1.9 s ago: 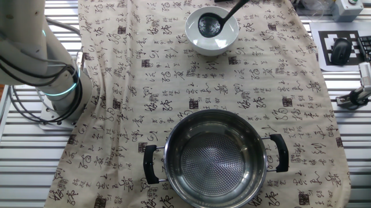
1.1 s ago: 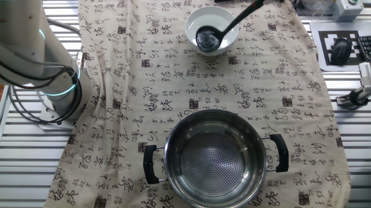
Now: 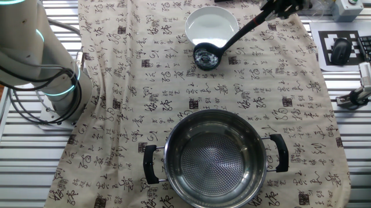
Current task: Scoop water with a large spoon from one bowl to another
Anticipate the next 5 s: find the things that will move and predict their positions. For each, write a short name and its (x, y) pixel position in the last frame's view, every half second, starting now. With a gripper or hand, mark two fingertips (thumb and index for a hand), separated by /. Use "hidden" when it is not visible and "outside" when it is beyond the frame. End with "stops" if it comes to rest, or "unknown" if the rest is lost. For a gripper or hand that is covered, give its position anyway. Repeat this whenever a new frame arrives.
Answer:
black ladle: (229, 40) (228, 40) (228, 39) (228, 38) (228, 39) (228, 41) (228, 46) stops
black robot hand: (261, 9)/(269, 19) (261, 9)/(269, 19) (261, 9)/(268, 19) (261, 9)/(268, 19) (261, 9)/(268, 19) (261, 12)/(268, 22) (260, 16)/(268, 26) stops
gripper: (263, 11)/(266, 18) (263, 11)/(266, 18) (263, 11)/(266, 18) (264, 11)/(266, 17) (263, 11)/(266, 18) (264, 14)/(266, 21) (262, 20)/(265, 27) stops

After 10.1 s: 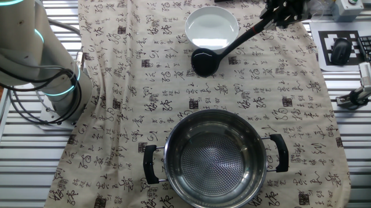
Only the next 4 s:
white bowl: (212, 31) (212, 31) (211, 31) (204, 58) (203, 63) (202, 69) (202, 75) stops
human hand on the left: outside (201, 6)/(188, 16) (201, 11)/(186, 23) (194, 35)/(178, 49) (194, 40)/(177, 54) (193, 47)/(176, 61) (192, 52)/(174, 67) (188, 55)/(174, 71) (186, 56)/(173, 74)
human hand on the right: outside outside outside outside outside outside (232, 39)/(239, 46) (237, 35)/(240, 44) (240, 33)/(240, 42)

